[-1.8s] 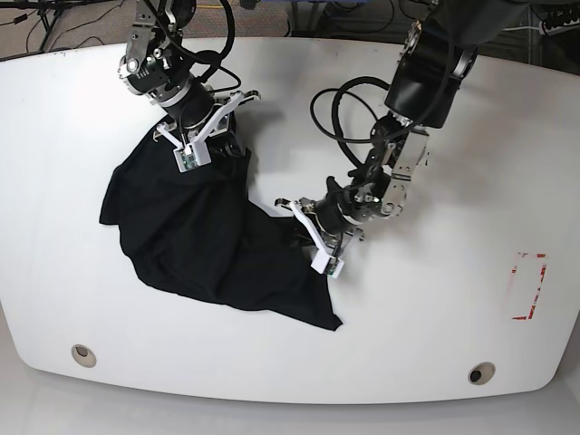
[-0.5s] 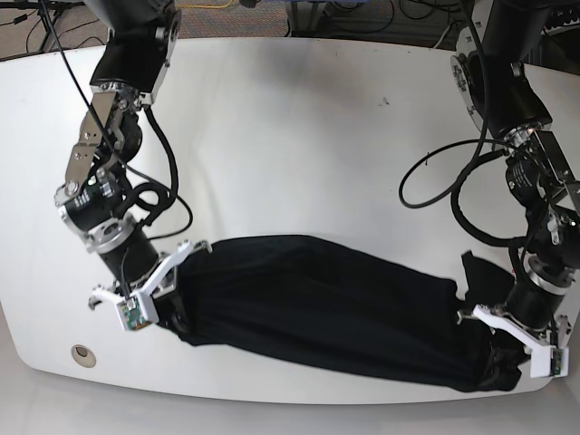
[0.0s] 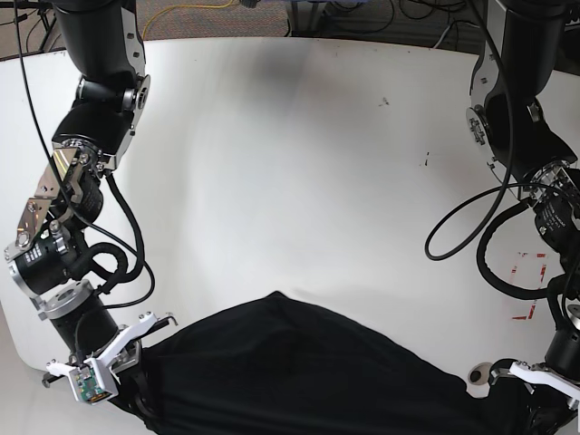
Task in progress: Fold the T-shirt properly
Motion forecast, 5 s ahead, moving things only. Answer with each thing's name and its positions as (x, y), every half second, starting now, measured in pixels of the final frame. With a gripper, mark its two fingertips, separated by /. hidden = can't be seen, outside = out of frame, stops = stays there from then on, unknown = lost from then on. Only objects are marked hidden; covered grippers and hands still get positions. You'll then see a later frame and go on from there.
black T-shirt: (308, 381) (313, 311) (313, 249) (315, 206) (317, 193) (323, 185) (328, 183) stops
robot's left gripper: outside (477, 349)/(474, 349) (448, 219)/(445, 219) (452, 176)/(449, 175) (462, 157)/(459, 156) stops
robot's right gripper: (148, 416)/(145, 417) (163, 300)/(160, 301) (180, 181)/(178, 182) (189, 132)/(187, 133) (193, 113)/(191, 113) (206, 105)/(176, 110) (198, 131)/(156, 138) (182, 187)/(139, 192) (219, 269)/(179, 273) (247, 289)/(211, 293) (273, 281)/(237, 285)

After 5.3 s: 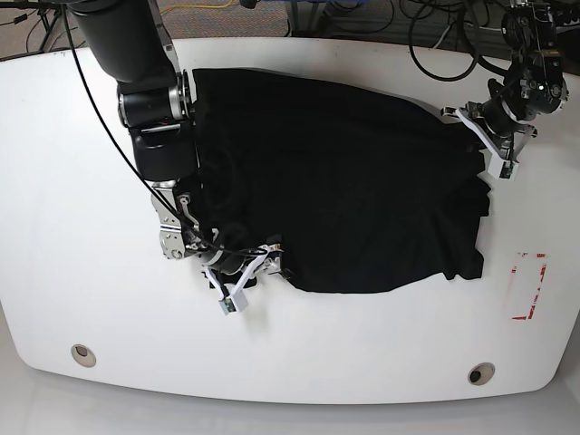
robot's left gripper: (465, 155)/(462, 154) (465, 155)/(462, 154) (465, 155)/(463, 154) (460, 153)/(457, 152) (460, 153)/(457, 152) (460, 153)/(457, 152) (485, 174)/(447, 164) (524, 200)/(489, 195) (529, 207)/(499, 214) (491, 203)/(463, 208) (457, 208)/(452, 209)
robot's right gripper: (294, 277)/(258, 283) (310, 271)/(274, 280) (329, 264)/(293, 277) (319, 265)/(305, 270) (314, 270)/(313, 270) (307, 264)/(306, 265) (293, 250)/(292, 250) stops

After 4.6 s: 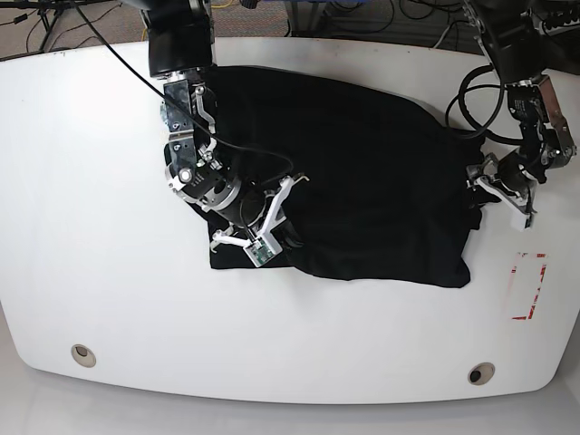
black T-shirt: (328, 179) (327, 175) (315, 187) (324, 239) (326, 322) (340, 367) (305, 329) (270, 292) stops
robot's left gripper: (486, 203)/(462, 208) (453, 206)/(452, 207) (466, 247)/(465, 247) (510, 305)/(508, 305) (573, 380)/(571, 380) outside (554, 364)/(553, 364) (525, 275)/(523, 275) (507, 221)/(498, 220) (520, 231)/(496, 232) (512, 252)/(489, 255)
robot's right gripper: (295, 247)/(294, 248) (285, 248)/(283, 249) (227, 275)/(225, 276) (186, 345)/(184, 346) (132, 433)/outside outside (134, 407)/(132, 408) (160, 267)/(158, 267) (175, 222)/(174, 223) (178, 218)/(177, 219) (179, 218)/(178, 218)

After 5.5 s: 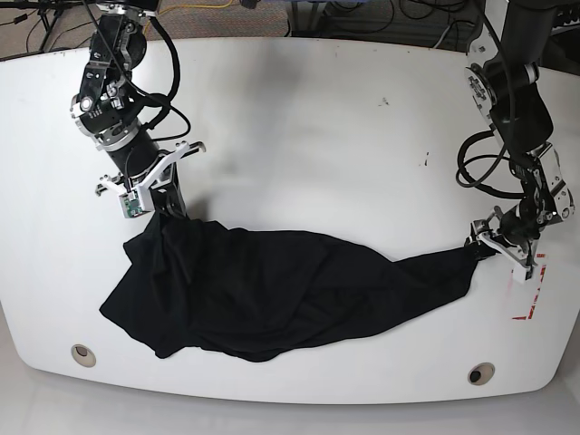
black T-shirt: (270, 290) (270, 290) (270, 290) (273, 286) (290, 283) (309, 314) (317, 359) (315, 381) (315, 363) (321, 308) (326, 253)
robot's left gripper: (493, 254)/(471, 259) (486, 259)/(465, 264) (470, 266)/(457, 269) (465, 267)/(463, 267) (496, 304)/(494, 304) (537, 384)/(535, 385) outside outside outside (577, 398)/(575, 398) (552, 279)/(551, 279)
robot's right gripper: (180, 218)/(178, 218) (180, 218)/(178, 218) (180, 218)/(178, 218) (178, 220)/(177, 221) (138, 258)/(137, 258) (88, 351)/(87, 351) outside outside outside (74, 355)/(72, 355) (118, 243)/(117, 243)

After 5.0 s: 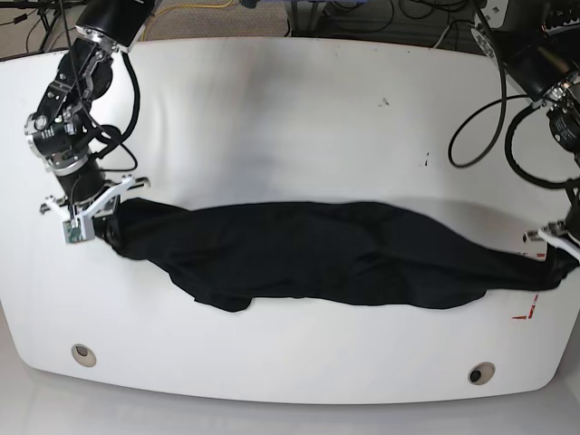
black T-shirt: (326, 253) (339, 222) (345, 183) (348, 160) (348, 153) stops
robot's left gripper: (552, 279)/(551, 279) (558, 199)/(557, 199) (561, 146)/(559, 146) (570, 122)/(568, 122) outside/(557, 117) (578, 143)/(553, 138) outside/(560, 164) outside/(560, 163) outside/(560, 163) outside/(558, 173) (561, 198)/(532, 199)
robot's right gripper: (118, 243)/(117, 243) (134, 179)/(132, 179) (139, 135)/(138, 136) (143, 116)/(142, 116) (173, 110)/(134, 121) (182, 140)/(140, 147) (174, 192)/(138, 191) (168, 201)/(133, 198) (192, 206)/(164, 206) (178, 205)/(176, 205) (180, 203)/(177, 203)

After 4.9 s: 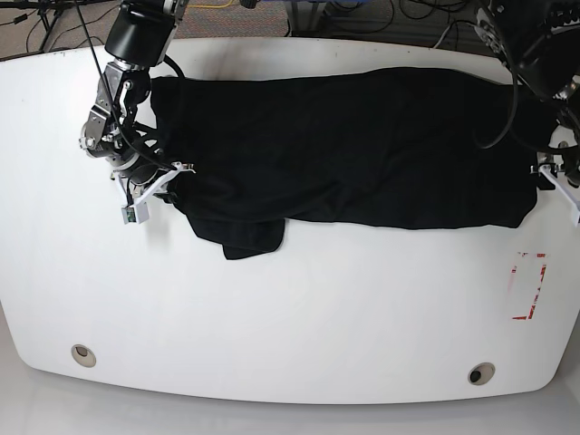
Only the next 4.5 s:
black T-shirt: (348, 152) (348, 152) (348, 152) (348, 152) (349, 152) (351, 154) (355, 165) (351, 174) (343, 179) (343, 179)
robot's left gripper: (566, 191)/(539, 192) (544, 216)/(515, 217) (522, 233)/(494, 235) (508, 227)/(481, 229) (508, 219)/(491, 219) (504, 214)/(503, 214) (540, 245)/(539, 245) (552, 255)/(551, 254) (538, 236)/(533, 235) (532, 248)/(504, 251)
robot's right gripper: (180, 203)/(177, 203) (180, 203)/(177, 203) (180, 203)/(178, 203) (180, 201)/(178, 201) (180, 200)/(178, 200) (175, 203)/(173, 203) (162, 217)/(159, 218) (155, 237)/(152, 237) (151, 235)/(148, 235) (152, 231)/(149, 231)

